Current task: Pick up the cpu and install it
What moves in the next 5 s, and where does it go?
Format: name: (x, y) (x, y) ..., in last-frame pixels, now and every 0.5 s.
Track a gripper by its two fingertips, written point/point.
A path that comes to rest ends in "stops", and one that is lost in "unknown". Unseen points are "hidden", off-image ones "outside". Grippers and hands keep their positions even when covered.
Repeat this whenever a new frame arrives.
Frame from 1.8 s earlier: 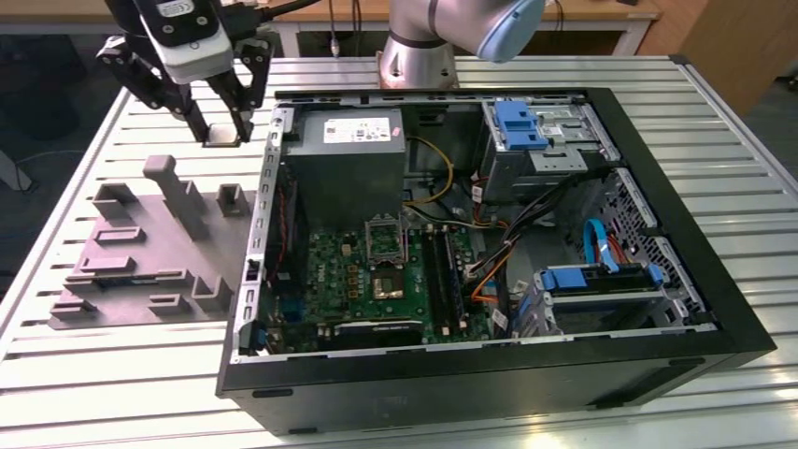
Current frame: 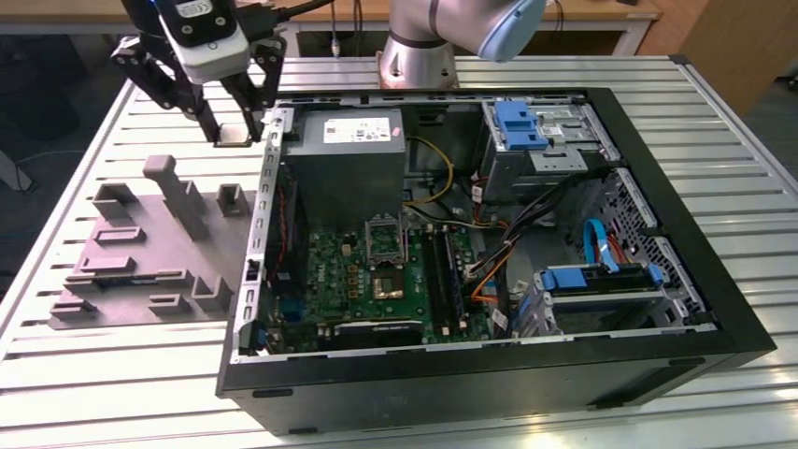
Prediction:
square silver CPU: (233, 135) (237, 135) (240, 135) (243, 135) (246, 135) (249, 135) (252, 135) (255, 135) (259, 135) (262, 135) (278, 134)
gripper: (256, 141)/(218, 142) (259, 141)/(221, 142) (262, 141)/(224, 142) (265, 141)/(227, 142) (268, 141)/(230, 142) (271, 141)/(234, 142) (274, 141)/(237, 142) (277, 141)/(240, 142) (280, 141)/(243, 142) stops

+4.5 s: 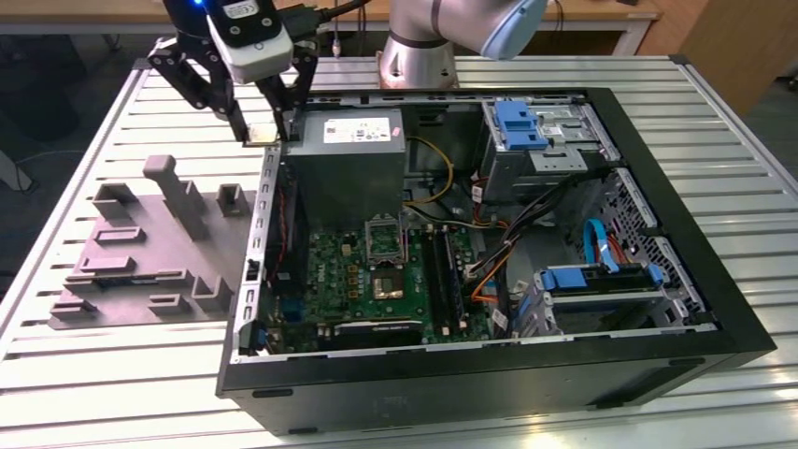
square silver CPU: (262, 135) (278, 134) (286, 133) (289, 133) (291, 133) (294, 133) (297, 133) (300, 133) (304, 133) stops
gripper: (284, 140)/(246, 142) (287, 140)/(249, 142) (306, 140)/(269, 141) (309, 140)/(272, 141) (312, 140)/(275, 141) (315, 140)/(278, 141) (318, 139)/(281, 141) (321, 139)/(284, 141) (324, 139)/(287, 140) stops

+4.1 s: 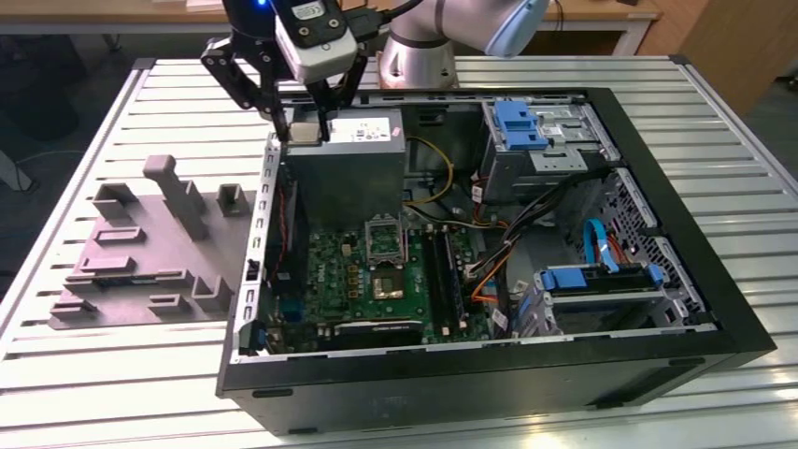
square silver CPU: (304, 133) (307, 133) (310, 133) (314, 133) (317, 133) (319, 133) (323, 133) (325, 133) (328, 133) stops
gripper: (325, 139)/(288, 140) (328, 139)/(291, 140) (331, 139)/(294, 140) (334, 139)/(297, 140) (337, 139)/(300, 140) (340, 139)/(303, 140) (343, 139)/(306, 140) (346, 139)/(309, 140) (349, 139)/(312, 140) stops

